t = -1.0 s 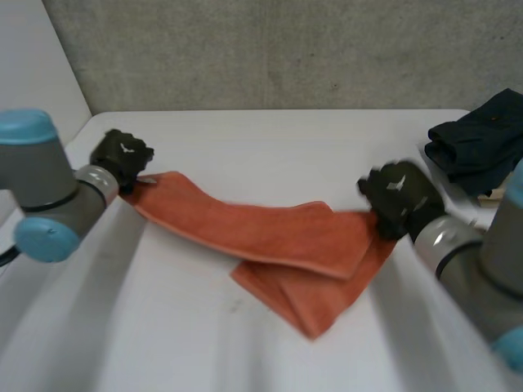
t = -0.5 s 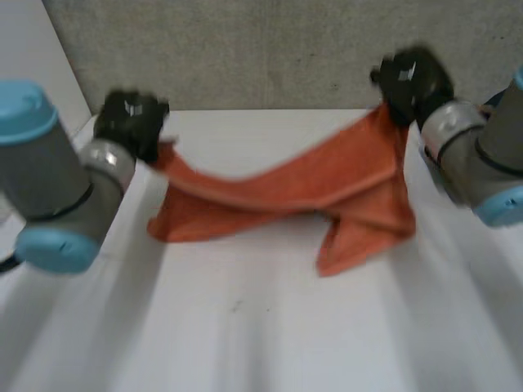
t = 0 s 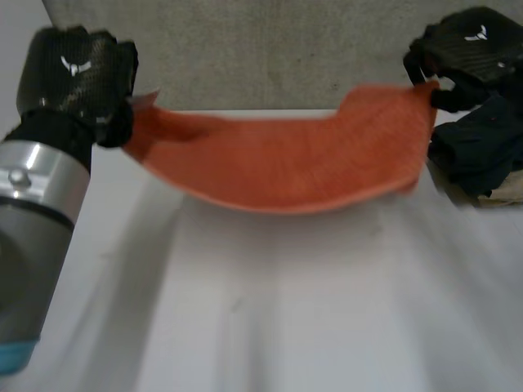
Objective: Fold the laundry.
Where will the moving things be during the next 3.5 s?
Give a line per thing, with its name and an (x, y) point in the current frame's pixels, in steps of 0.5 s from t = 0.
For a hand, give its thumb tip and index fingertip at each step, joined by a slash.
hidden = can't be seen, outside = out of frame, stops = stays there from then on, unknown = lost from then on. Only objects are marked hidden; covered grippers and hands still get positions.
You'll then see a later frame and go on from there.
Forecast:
orange towel: (294, 155) (312, 220) (323, 260) (323, 260) (315, 253) (307, 248) (304, 246) (290, 227)
left black-gloved robot hand: (123, 135)/(129, 101) (164, 192)/(176, 137) (168, 236)/(194, 176) (160, 247)/(191, 211) (149, 227)/(171, 202) (134, 209)/(151, 182) (133, 207)/(150, 180) (106, 191)/(118, 165)
right black-gloved robot hand: (435, 100)/(422, 81) (410, 175)/(383, 131) (410, 243)/(376, 177) (436, 300)/(405, 229) (430, 326)/(399, 259) (403, 328)/(374, 272) (390, 308)/(372, 278) (450, 240)/(438, 220)

